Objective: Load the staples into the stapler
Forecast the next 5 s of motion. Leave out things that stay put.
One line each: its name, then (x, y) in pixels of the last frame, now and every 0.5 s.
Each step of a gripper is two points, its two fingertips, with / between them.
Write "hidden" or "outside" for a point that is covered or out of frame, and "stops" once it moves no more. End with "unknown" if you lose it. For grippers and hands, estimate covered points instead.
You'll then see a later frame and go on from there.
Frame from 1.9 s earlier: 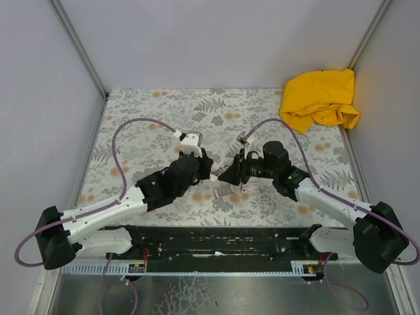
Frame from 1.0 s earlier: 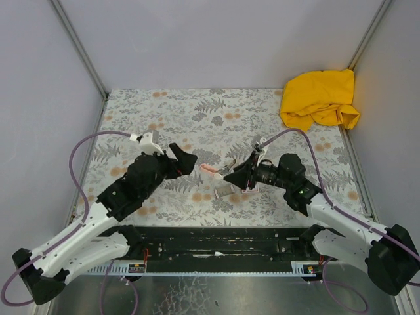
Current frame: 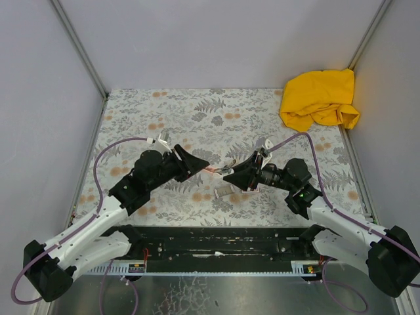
pink and white stapler: (219, 171) (212, 171) (205, 171) (199, 171) (198, 173) stops
robot's left gripper: (203, 166)/(208, 163) (204, 165)/(206, 163) (190, 163)/(192, 162) (187, 159)/(190, 159) (188, 163)/(191, 163) (179, 161)/(195, 160) (157, 123)/(179, 118) (144, 131)/(168, 125) stops
robot's right gripper: (224, 177)/(226, 171) (224, 177)/(226, 170) (230, 178)/(243, 165) (235, 185)/(248, 175) (234, 186)/(248, 179) (234, 184)/(245, 180) (229, 185)/(242, 182) (220, 189)/(231, 186) (222, 191)/(228, 189) stops

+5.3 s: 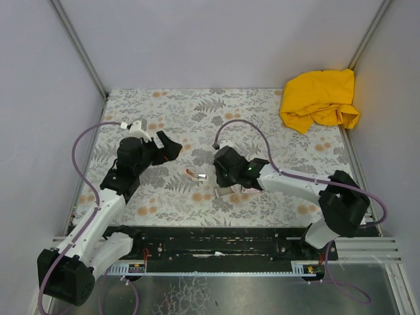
robot's left gripper: (163, 149)/(181, 144) (199, 172)/(205, 171) (208, 172)/(209, 172) (212, 172)/(212, 172) (212, 172)/(212, 171) (211, 171)/(212, 171) (211, 178)/(211, 178) (206, 194)/(208, 194) (203, 202)/(205, 203) (203, 206)/(205, 207) (198, 203)/(205, 207)
robot's right gripper: (219, 181)/(221, 180) (214, 170)/(216, 170) (209, 166)/(210, 165) (207, 166)/(208, 165) (206, 167)/(207, 167) (206, 168)/(207, 167) (212, 171)/(217, 169) (230, 172)/(240, 168) (235, 181)/(245, 177) (237, 183)/(246, 179) (237, 184)/(246, 180)

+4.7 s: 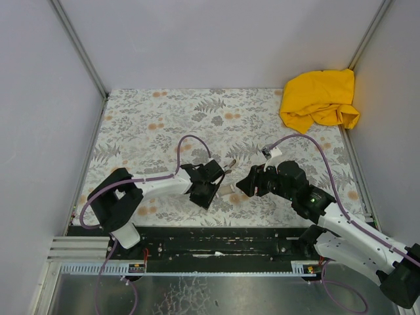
robot's left gripper: (202, 205)/(207, 207) (197, 202)/(205, 206) (199, 201)/(205, 204) (202, 204)/(204, 205) (215, 198)/(216, 199) (225, 192)/(225, 193) (226, 192)/(226, 192) (226, 191)/(226, 192) (226, 191)/(226, 192) (222, 184)/(226, 191) (185, 171)/(203, 168)
robot's right gripper: (237, 184)/(246, 180) (237, 184)/(246, 180) (237, 184)/(246, 180) (238, 184)/(247, 180) (235, 180)/(245, 175) (232, 183)/(235, 178) (228, 188)/(227, 185) (226, 189)/(226, 186) (225, 189)/(225, 188) (225, 188)/(225, 187) (227, 179)/(228, 177)

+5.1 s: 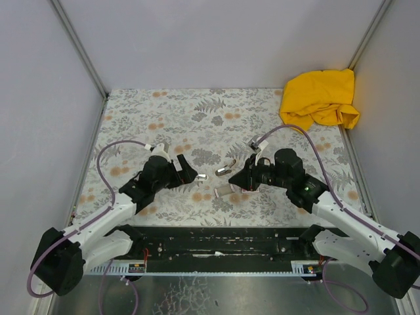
pink and white stapler: (197, 175) (197, 175) (200, 176) (204, 178) (208, 180) (215, 184) stops
robot's left gripper: (178, 177)/(197, 172) (176, 176)/(190, 172) (184, 173)/(190, 172) (189, 170)/(194, 170) (200, 171)/(202, 172) (213, 175)/(215, 176) stops
robot's right gripper: (229, 180)/(230, 178) (230, 180)/(231, 179) (230, 181)/(231, 180) (230, 183)/(231, 181) (228, 185)/(229, 184) (221, 185)/(222, 183) (218, 185)/(220, 183) stops

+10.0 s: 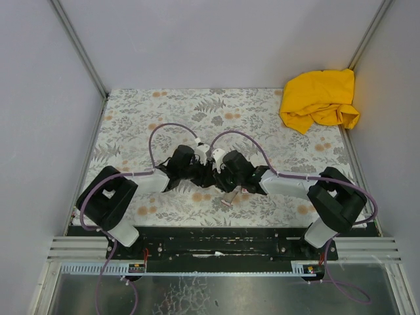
robot's left gripper: (212, 178)/(217, 181) (201, 172)/(211, 178) (180, 163)/(196, 165) (179, 162)/(195, 164) (178, 161)/(195, 164) (178, 161)/(195, 164) (178, 161)/(194, 164) (178, 161)/(194, 163) (178, 161)/(194, 163) (190, 159)/(207, 164) (230, 152)/(243, 162)
robot's right gripper: (218, 185)/(219, 184) (218, 185)/(219, 184) (219, 187)/(220, 185) (218, 186)/(219, 184) (218, 184)/(219, 183) (218, 185)/(219, 183) (218, 185)/(219, 184) (218, 185)/(219, 184) (216, 189)/(222, 182) (222, 171)/(234, 162) (252, 175)/(269, 171)

